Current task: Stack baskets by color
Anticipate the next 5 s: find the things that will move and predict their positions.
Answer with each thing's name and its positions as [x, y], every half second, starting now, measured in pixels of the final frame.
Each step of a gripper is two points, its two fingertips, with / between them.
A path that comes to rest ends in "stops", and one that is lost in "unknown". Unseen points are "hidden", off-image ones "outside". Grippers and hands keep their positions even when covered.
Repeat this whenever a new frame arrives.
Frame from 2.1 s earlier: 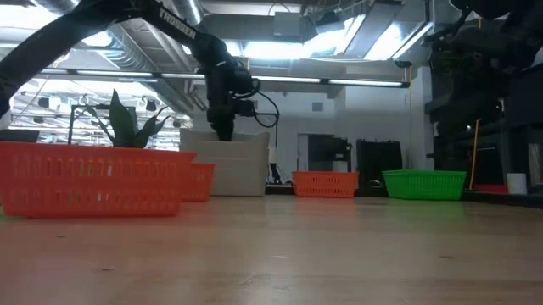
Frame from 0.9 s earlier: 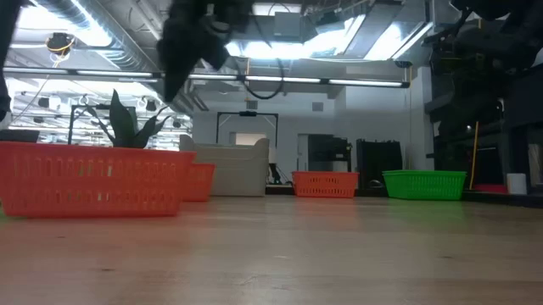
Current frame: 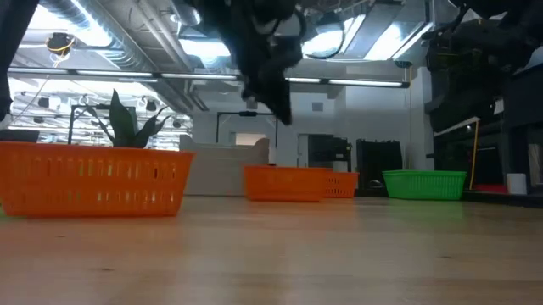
orange plastic basket: [287, 183] [299, 184] stops
orange plastic basket: [92, 180] [92, 180] [295, 184] [428, 188] [445, 188] [445, 188] [445, 188] [445, 188] [436, 188] [414, 187] [401, 186]
green plastic basket: [36, 177] [36, 177] [36, 177] [36, 177] [36, 177] [91, 179] [230, 183] [369, 187] [452, 190] stops
robot's left gripper: [289, 124]/[289, 124] [147, 99]/[147, 99] [246, 159]/[246, 159] [249, 112]/[249, 112] [64, 122]/[64, 122] [184, 176]/[184, 176] [234, 111]/[234, 111] [224, 114]/[224, 114] [194, 102]/[194, 102] stops
robot's right gripper: [429, 138]/[430, 141] [430, 141]/[431, 143] [430, 140]/[430, 142] [429, 139]/[430, 142] [428, 138]/[428, 141] [428, 137]/[428, 140] [423, 132]/[423, 135] [421, 133]/[422, 136] [417, 173]/[420, 175] [383, 191]/[386, 192] [343, 132]/[344, 135]

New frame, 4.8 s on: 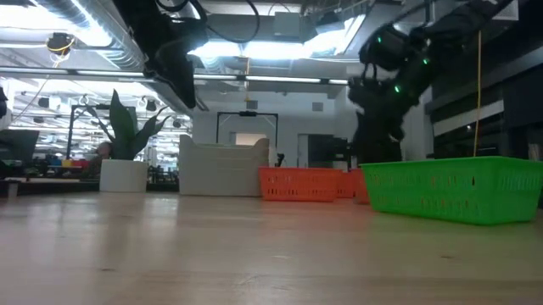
gray plastic bin: [224, 168] [224, 168] [224, 168] [224, 168] [237, 169] stops
robot's left gripper: [195, 106]/[195, 106] [195, 105]/[195, 105] [171, 104]/[171, 104] [186, 130]/[186, 130] [228, 165]/[228, 165] [233, 163]/[233, 163] [198, 140]/[198, 140] [164, 146]/[164, 146] [154, 113]/[154, 113] [128, 98]/[128, 98] [132, 101]/[132, 101]
robot's right gripper: [345, 162]/[347, 163] [393, 123]/[394, 127] [424, 108]/[424, 111] [411, 105]/[411, 109] [405, 104]/[406, 107] [410, 109]/[411, 112] [411, 110]/[411, 113] [410, 109]/[411, 112] [410, 109]/[411, 112] [410, 109]/[410, 112] [405, 108]/[406, 111]

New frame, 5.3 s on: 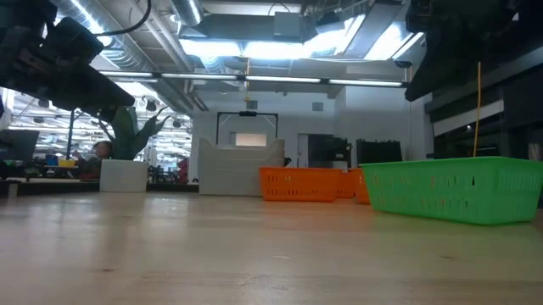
green plastic basket: [452, 190] [452, 190] [452, 190] [452, 190] [452, 190] [452, 190] [454, 190] [449, 175] [432, 144] [421, 123] [413, 113]
robot's right gripper: [403, 108]/[404, 110] [411, 115]/[411, 118] [391, 135]/[392, 135] [403, 145]/[406, 148] [443, 154]/[448, 157] [420, 147]/[433, 157] [401, 182]/[412, 195] [421, 217]/[433, 222] [389, 102]/[389, 102] [404, 96]/[404, 96] [421, 126]/[421, 126]

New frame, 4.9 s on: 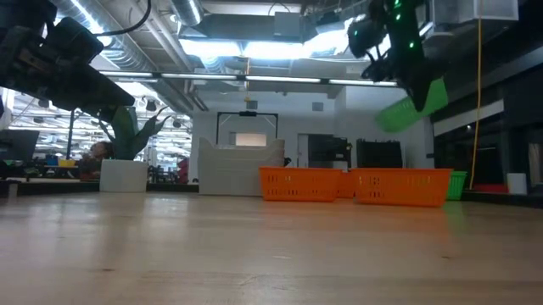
green plastic basket: [412, 106] [412, 132] [415, 145] [417, 158] [417, 161] [416, 169] [416, 176] [416, 180] stops
robot's right gripper: [421, 119]/[421, 119] [419, 147]/[419, 147] [432, 157]/[432, 157] [432, 173]/[432, 173] [424, 174]/[423, 174] [428, 175]/[425, 173] [431, 161]/[428, 159] [417, 152]/[419, 155] [423, 185]/[426, 185] [421, 186]/[424, 184] [393, 181]/[397, 183]

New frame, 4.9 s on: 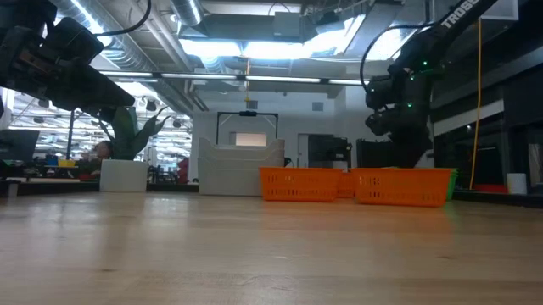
orange plastic basket: [300, 184] [300, 184] [300, 184] [300, 184] [296, 184] [293, 184] stops
orange plastic basket: [401, 186] [401, 186] [401, 186] [401, 186] [396, 184] [379, 174] [356, 158] [334, 143] [328, 148] [327, 158] [326, 169]
robot's right gripper: [400, 182]/[403, 184] [386, 180]/[389, 182] [373, 176]/[375, 178] [394, 199]/[395, 200] [385, 199]/[385, 200] [356, 150]/[356, 150] [335, 131]/[335, 131] [325, 138]/[325, 138] [321, 152]/[321, 152] [320, 160]/[320, 160] [320, 165]/[320, 165]

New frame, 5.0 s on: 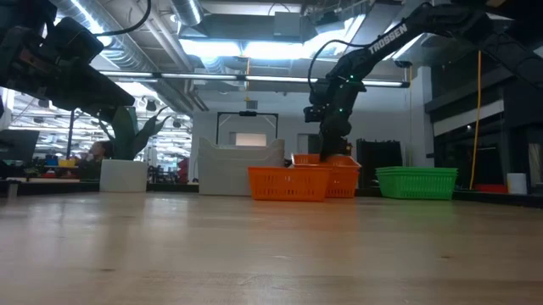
orange plastic basket: [326, 169] [327, 178] stops
robot's right gripper: [320, 165]/[320, 165] [322, 150]/[322, 151] [301, 49]/[294, 58] [318, 170]/[316, 171] [299, 166]/[298, 167] [283, 164]/[282, 164] [274, 162]/[273, 162] [274, 172]/[273, 172] [283, 177]/[282, 177] [292, 158]/[292, 158] [282, 157]/[281, 156]

